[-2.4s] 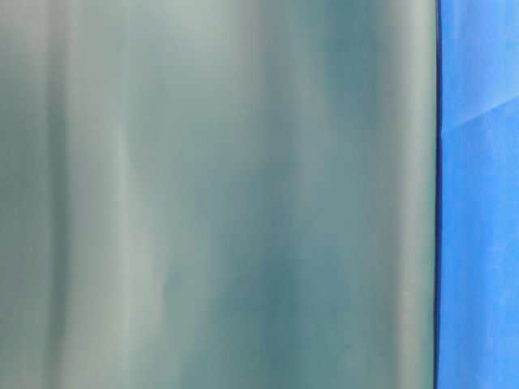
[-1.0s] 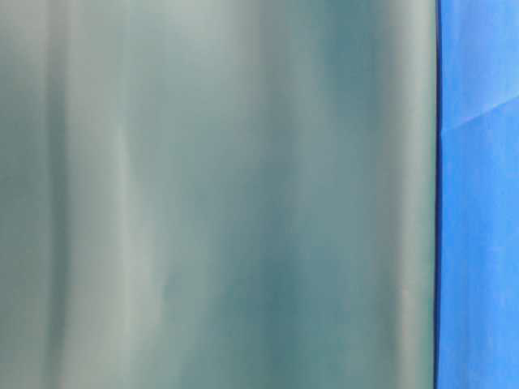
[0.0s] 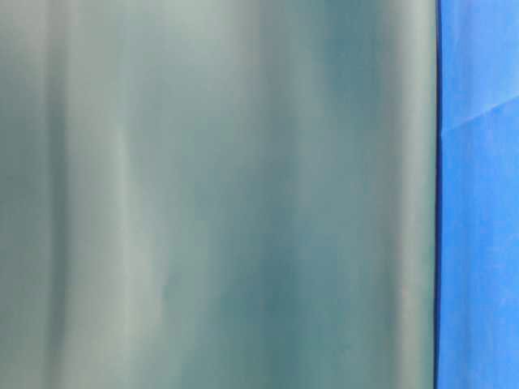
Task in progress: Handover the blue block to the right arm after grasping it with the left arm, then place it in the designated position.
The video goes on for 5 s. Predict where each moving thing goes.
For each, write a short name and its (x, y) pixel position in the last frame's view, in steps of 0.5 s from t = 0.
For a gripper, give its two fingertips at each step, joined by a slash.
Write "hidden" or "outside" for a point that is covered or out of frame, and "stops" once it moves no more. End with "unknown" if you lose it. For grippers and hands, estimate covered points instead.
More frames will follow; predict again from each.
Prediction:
robot's left gripper: outside (186, 300)/(158, 323) (204, 222)/(182, 224) (268, 221)/(259, 221) (279, 226)/(275, 231) (276, 225)/(273, 230) (277, 224)/(274, 229) (358, 217)/(377, 219) (473, 210)/outside outside outside

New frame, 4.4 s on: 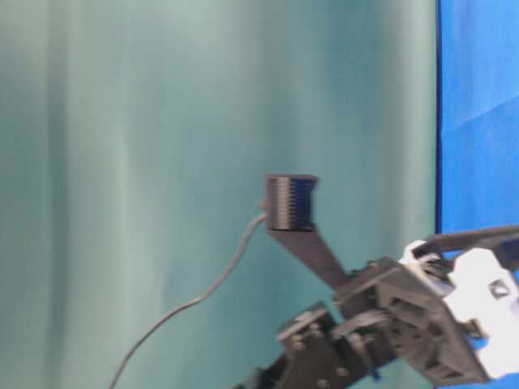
blue block: hidden hidden hidden hidden (466, 242) (353, 242) (285, 244) (278, 245) (277, 242) (259, 233) (229, 235)
robot's left gripper: outside outside outside outside (445, 229)/(469, 232) (348, 223)/(359, 226) (282, 232)/(283, 236) (282, 232)/(284, 236) (281, 229)/(282, 233) (276, 225)/(276, 228) (213, 224)/(204, 227)

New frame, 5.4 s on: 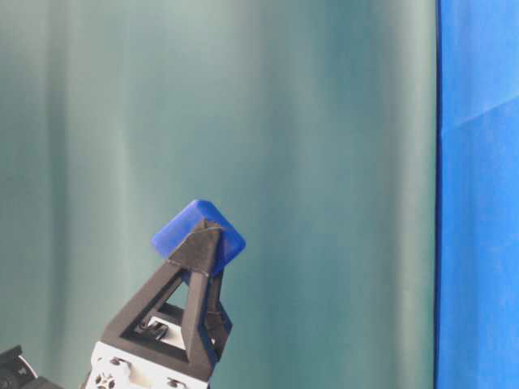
robot's left gripper: (196, 231)/(185, 235) (198, 231)/(186, 235) (197, 232)/(184, 237) (197, 233)/(185, 237) (194, 235)/(181, 240) (194, 235)/(181, 240) (194, 235)/(180, 240) (193, 235)/(179, 240) stops
robot's right gripper: outside outside outside outside outside outside outside outside outside (187, 62)/(77, 91) (193, 204)/(78, 228)

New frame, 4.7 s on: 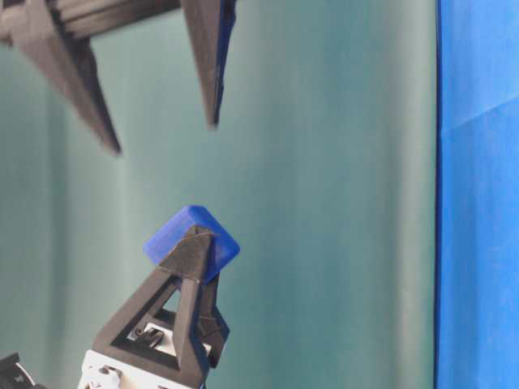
blue block: (191, 247) (190, 248) (188, 248) (186, 249) (184, 249) (183, 242) (170, 178) (154, 103) (156, 97) (156, 78) (154, 68)
robot's left gripper: (192, 237)/(178, 242) (189, 237)/(174, 242) (187, 237)/(172, 243) (188, 238)/(173, 244) (189, 238)/(170, 245) (188, 235)/(157, 247) (191, 260)/(161, 279) (184, 285)/(152, 311) stops
robot's right gripper: (180, 120)/(67, 145) (194, 238)/(78, 261) (188, 244)/(102, 263) (177, 247)/(124, 260) (176, 247)/(124, 260) (175, 247)/(124, 260) (163, 157)/(112, 170) (151, 100)/(99, 114) (137, 97)/(106, 114) (105, 79)/(117, 95) (100, 66)/(118, 81)

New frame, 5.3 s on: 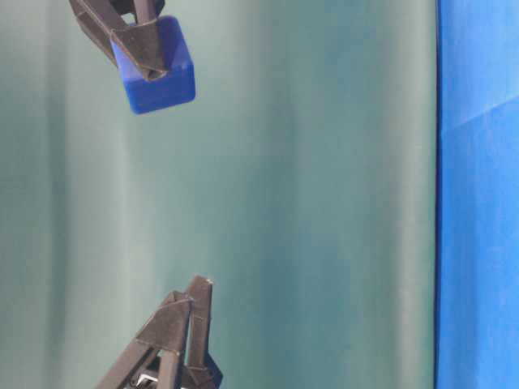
blue block: (153, 65) (153, 65) (186, 48) (219, 31) (246, 18) (251, 19) (271, 28) (373, 81) (479, 167) hidden hidden
robot's right gripper: (102, 66)/(119, 81) (102, 66)/(119, 81) (103, 66)/(121, 81) (173, 45)/(187, 59) (207, 30)/(218, 43) (210, 31)/(221, 44) (217, 42)/(228, 55) (343, 128)/(342, 133) (447, 217)/(439, 212) outside/(516, 258) outside

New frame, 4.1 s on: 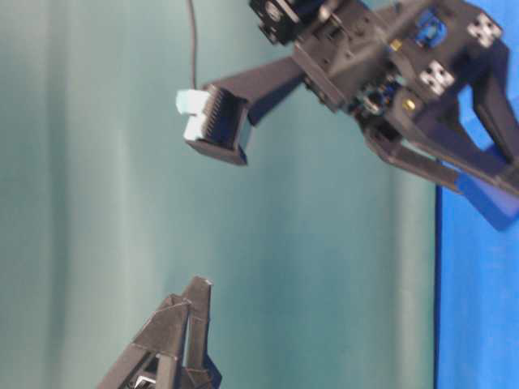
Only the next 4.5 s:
robot's right gripper: (461, 232)/(451, 227) outside/(517, 265) outside outside/(517, 259) (509, 278)/(490, 251) (337, 220)/(346, 201) (186, 118)/(220, 117) (150, 83)/(190, 90) (123, 74)/(166, 89) (117, 72)/(162, 89)

